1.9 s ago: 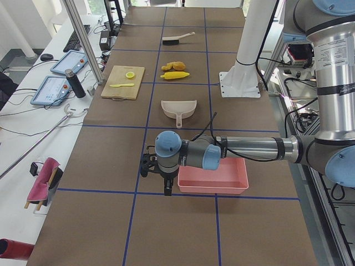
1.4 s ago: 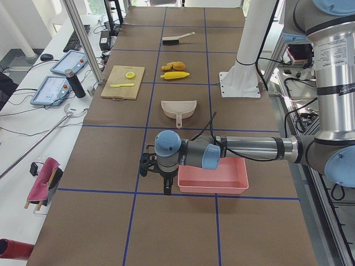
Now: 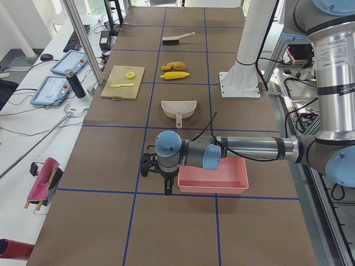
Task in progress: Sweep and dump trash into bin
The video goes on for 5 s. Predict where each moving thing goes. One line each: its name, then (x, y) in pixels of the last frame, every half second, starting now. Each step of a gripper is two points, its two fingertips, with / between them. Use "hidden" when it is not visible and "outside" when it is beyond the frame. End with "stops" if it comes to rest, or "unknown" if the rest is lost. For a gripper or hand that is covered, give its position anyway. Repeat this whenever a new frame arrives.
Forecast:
robot's left gripper: (169, 191)/(171, 172) (169, 190)/(171, 171) (168, 188)/(170, 169) (162, 172)/(167, 154) (163, 152)/(170, 136) (164, 140)/(174, 127) (159, 133)/(172, 122) (145, 112)/(163, 107) (147, 107)/(164, 105) (159, 110)/(175, 109) (164, 115)/(180, 113)
robot's right gripper: (184, 10)/(184, 5) (183, 9)/(183, 5) (183, 9)/(183, 4) (183, 8)/(183, 4) (183, 9)/(183, 4) (182, 10)/(182, 5) (182, 13)/(181, 9) (181, 25)/(181, 21) (186, 36)/(186, 31) (190, 39)/(190, 33) (191, 41)/(192, 36)

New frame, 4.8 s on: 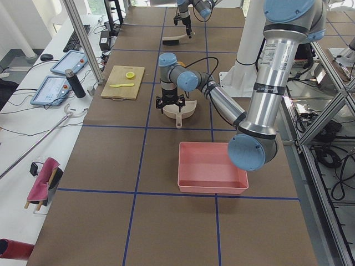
beige dustpan: (179, 111) (179, 111) (179, 111) (179, 111) (179, 111) (179, 111) (178, 111) (178, 112) (176, 106) (173, 97) (173, 89)
hand brush with black bristles: (176, 39) (176, 38) (175, 37) (173, 36) (171, 34) (171, 35) (170, 35) (169, 33) (167, 31) (166, 31) (169, 34)
robot's left gripper: (163, 113)/(179, 112) (165, 116)/(181, 114) (165, 118)/(179, 116) (166, 120)/(181, 119) (167, 119)/(182, 118) (170, 122)/(185, 121) (170, 124)/(184, 123) (179, 126)/(179, 126) (178, 117)/(178, 117) (172, 104)/(172, 103) (174, 98)/(174, 98)
robot's right gripper: (191, 41)/(191, 35) (192, 41)/(192, 38) (191, 40)/(191, 39) (187, 36)/(187, 34) (186, 34)/(186, 32) (187, 36)/(187, 35) (186, 34)/(186, 33) (185, 31)/(185, 30) (180, 29)/(180, 28) (180, 30)/(180, 29) (186, 32)/(186, 32)

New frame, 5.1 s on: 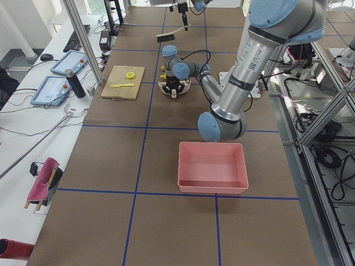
hand brush with black bristles: (170, 35) (175, 45) (177, 52) (178, 57) (179, 62) (180, 68) (180, 67) (178, 65) (176, 62) (174, 62) (178, 66)
yellow corn cob: (175, 75) (175, 75) (175, 75) (175, 76) (174, 78) (174, 81) stops
tan ginger root: (170, 66) (170, 66) (170, 66) (170, 68) (170, 71) (170, 75) hidden hidden hidden hidden hidden
robot's right gripper: (187, 33)/(187, 33) (192, 44)/(192, 43) (192, 51)/(192, 51) (194, 55)/(194, 55) (197, 60)/(197, 59) (199, 67)/(199, 67) (199, 70)/(199, 70) (195, 62)/(195, 62) (190, 55)/(190, 55) (191, 61)/(191, 61) (195, 67)/(195, 67)

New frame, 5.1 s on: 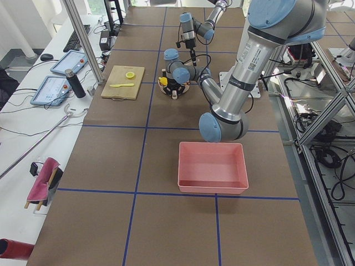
beige dustpan: (174, 88) (173, 88) (172, 88) (168, 88) (164, 88) (157, 82) (151, 77) (147, 77) (144, 79) (146, 94) (151, 106)
hand brush with black bristles: (178, 67) (179, 68) (179, 70) (173, 61) (167, 50) (166, 44) (165, 37) (169, 35) (173, 33) (174, 35) (174, 36)
yellow corn cob: (172, 82) (171, 83) (169, 83) (165, 84) (160, 84) (152, 80) (145, 76) (141, 77) (137, 80) (139, 98) (146, 112)
tan ginger root: hidden hidden hidden hidden (166, 81) (160, 77) (153, 72) (148, 72) (144, 74) (144, 89) (147, 102)
brown potato: hidden hidden hidden hidden hidden hidden (161, 67) (156, 67) (151, 67) (146, 81) (148, 93)
robot's left gripper: (175, 98)/(175, 98) (175, 98)/(175, 98) (174, 98)/(175, 98) (174, 98)/(174, 98) (173, 96)/(173, 96) (171, 91)/(171, 91) (163, 91)/(163, 90) (160, 90)/(160, 89) (165, 91)/(165, 91) (171, 99)/(171, 99) (177, 107)/(177, 106)
robot's right gripper: (195, 68)/(195, 67) (197, 72)/(197, 71) (198, 72)/(197, 71) (196, 65)/(196, 64) (184, 50)/(185, 50) (177, 38)/(177, 37) (180, 38)/(180, 36) (185, 37)/(185, 35) (188, 34)/(188, 33) (189, 36)/(189, 34) (190, 37)/(190, 36)

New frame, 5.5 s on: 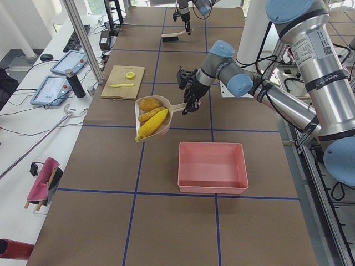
beige dustpan: (156, 117) (167, 130) (170, 134) (172, 137) (172, 139) (172, 140) (173, 140) (173, 134) (174, 128) (178, 127) (187, 131)
yellow corn cob: (152, 125) (163, 137) (166, 142) (167, 146) (167, 147) (167, 149) (166, 148) (167, 141) (167, 133) (171, 132) (179, 135)
tan ginger root: (150, 115) (161, 126) (164, 131) (165, 134) (166, 135) (166, 137) (166, 136) (169, 130) (171, 123) (177, 122) (186, 126)
brown potato: (149, 104) (158, 116) (162, 120) (164, 123) (164, 124) (165, 125) (166, 125) (170, 119) (174, 114) (182, 114) (191, 118)
robot's left gripper: (184, 114)/(184, 114) (194, 123)/(194, 123) (199, 131)/(199, 130) (198, 137)/(198, 137) (197, 142)/(197, 141) (198, 141)/(198, 141) (200, 140)/(200, 140) (201, 138)/(201, 137) (201, 135)/(201, 135) (201, 137)/(201, 137) (210, 146)/(210, 146)
robot's right gripper: (190, 38)/(190, 36) (190, 38)/(190, 36) (190, 38)/(190, 36) (189, 38)/(189, 32) (179, 25)/(181, 20) (180, 13)/(180, 7) (180, 10)/(180, 5) (181, 10)/(180, 4) (183, 10)/(182, 5) stops

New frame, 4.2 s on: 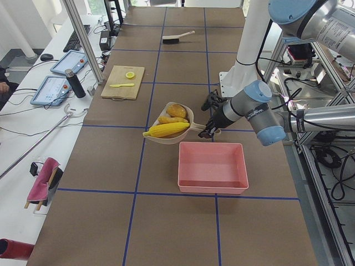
beige dustpan: (174, 125) (182, 129) (190, 133) (202, 140) (216, 151) (231, 162) (238, 167) (241, 167) (243, 168) (247, 167) (253, 166)
yellow corn cob: (167, 130) (175, 133) (183, 137) (195, 144) (209, 155) (223, 166) (231, 172) (233, 172) (235, 173) (240, 173) (246, 174)
tan ginger root: (172, 120) (181, 124) (190, 128) (202, 136) (216, 147) (231, 157) (238, 163) (240, 164) (241, 164) (233, 165) (227, 167)
brown potato: (176, 111) (186, 115) (196, 119) (209, 127) (223, 137) (238, 148) (246, 153) (248, 154) (249, 155) (252, 155) (254, 156)
robot's left gripper: (200, 134)/(200, 134) (205, 142)/(205, 142) (216, 149)/(216, 149) (237, 170)/(237, 170) (252, 182)/(253, 182) (260, 187)/(260, 187) (262, 190)/(262, 190) (263, 191)/(264, 191) (265, 189)/(265, 189) (271, 185)/(272, 184) (282, 183)/(282, 182)

